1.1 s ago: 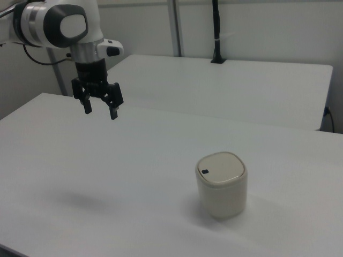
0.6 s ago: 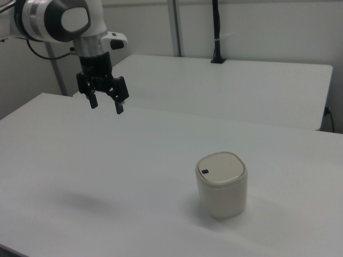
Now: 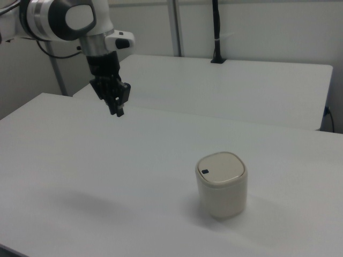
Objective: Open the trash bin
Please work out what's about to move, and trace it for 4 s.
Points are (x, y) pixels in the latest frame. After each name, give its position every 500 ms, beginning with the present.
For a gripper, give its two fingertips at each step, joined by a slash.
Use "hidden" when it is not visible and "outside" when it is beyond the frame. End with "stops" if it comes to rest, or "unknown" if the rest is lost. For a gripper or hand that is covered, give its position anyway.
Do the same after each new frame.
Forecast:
white trash bin lid: (221, 167) (221, 167) (221, 167) (221, 167) (221, 167) (221, 167) (222, 166) (224, 163) (233, 152)
robot gripper: (114, 114)/(120, 116) (155, 131)/(160, 132) (196, 148)/(200, 148) (213, 157)/(215, 157) (212, 160)/(215, 160) (212, 164)/(215, 164) (210, 162)/(213, 162) (197, 153)/(202, 154) (132, 119)/(149, 125)

